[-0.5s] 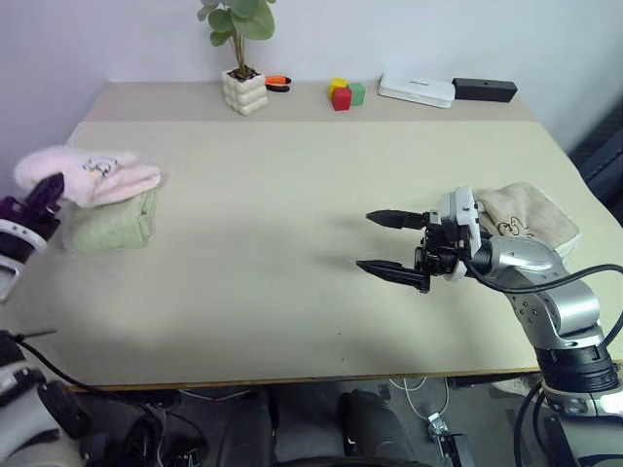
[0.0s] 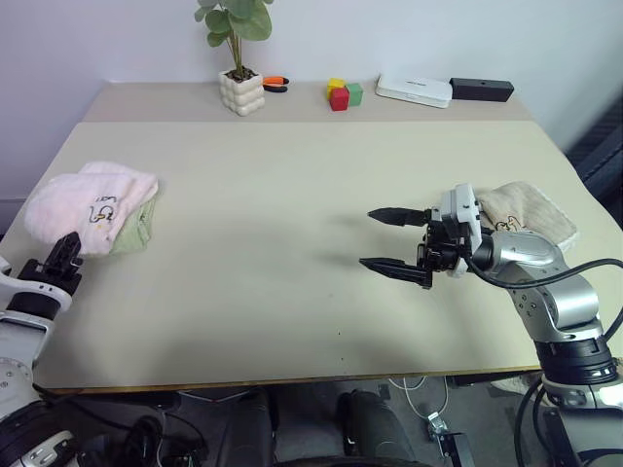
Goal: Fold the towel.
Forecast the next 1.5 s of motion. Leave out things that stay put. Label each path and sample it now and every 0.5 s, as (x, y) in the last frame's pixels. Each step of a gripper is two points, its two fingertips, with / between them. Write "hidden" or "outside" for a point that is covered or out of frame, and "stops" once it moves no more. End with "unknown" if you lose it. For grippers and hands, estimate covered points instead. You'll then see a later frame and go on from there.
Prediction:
left gripper: (75, 233)/(79, 236) (122, 219)/(132, 230) (169, 206)/(184, 223) (203, 187)/(222, 209)
right gripper: (368, 214)/(359, 260) (377, 208)/(367, 254) (385, 203)/(375, 249) (391, 197)/(380, 242)

